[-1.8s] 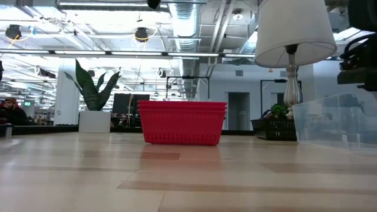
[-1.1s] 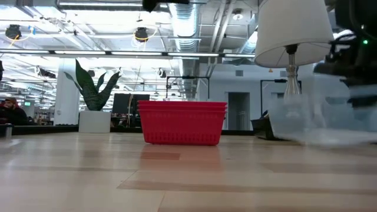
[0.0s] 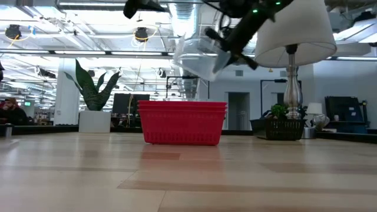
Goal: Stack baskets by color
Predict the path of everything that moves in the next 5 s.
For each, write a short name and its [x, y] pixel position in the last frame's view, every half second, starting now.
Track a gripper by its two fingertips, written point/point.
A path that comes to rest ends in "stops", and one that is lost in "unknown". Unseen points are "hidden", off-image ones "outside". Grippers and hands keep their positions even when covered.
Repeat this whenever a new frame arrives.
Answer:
clear plastic bin: [202, 55] [189, 72] [191, 75] [191, 78] [190, 81] [190, 92] [191, 106] stops
robot's left gripper: [166, 11]/outside [166, 13]/outside [164, 16]/[169, 1] [165, 15]/[169, 0] [165, 15]/outside [165, 14]/outside [164, 16]/[168, 0] [148, 27]/[152, 13] [133, 15]/outside [123, 39]/[125, 22] [124, 42]/[127, 26]
robot's right gripper: [214, 69]/[214, 70] [206, 85]/[207, 85] [210, 88]/[210, 88] [211, 90]/[211, 90] [211, 94]/[211, 94] [208, 92]/[215, 95] [201, 86]/[211, 91] [215, 67]/[224, 72] [271, 74]/[279, 75] [304, 107]/[315, 106] [294, 120]/[304, 119]

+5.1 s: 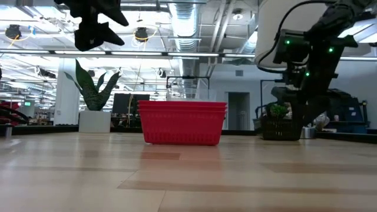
black slotted basket: [279, 130] [272, 120] [304, 43] hidden hidden hidden hidden hidden hidden hidden hidden
robot's left gripper: [123, 44]/[127, 27] [120, 48]/[122, 32] [119, 55]/[120, 41] [132, 53]/[134, 40] [140, 50]/[142, 36] [139, 50]/[142, 36] [131, 46]/[130, 28] [16, 47]/outside outside outside outside
robot's right gripper: [294, 121]/[304, 121] [295, 116]/[296, 116] [304, 62]/[304, 62] outside outside outside outside outside outside outside outside

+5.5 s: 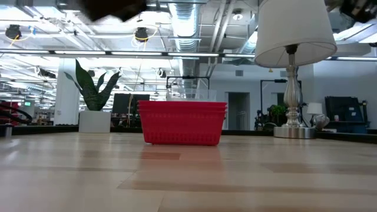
robot's right gripper: outside/[353, 1] outside outside outside outside outside outside outside outside outside [252, 19]/[252, 20]

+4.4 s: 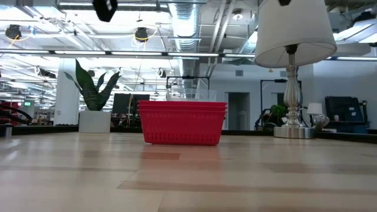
robot's left gripper: outside outside [108, 20]/[108, 20] [107, 38]/[107, 38] [106, 56]/[106, 56] [101, 55]/[101, 55] stops
robot's right gripper: outside [250, 16]/[250, 18] [251, 30]/[251, 31] [257, 28]/[257, 28] [276, 43]/[276, 43] [288, 58]/[288, 58] [287, 76]/[287, 76] stops

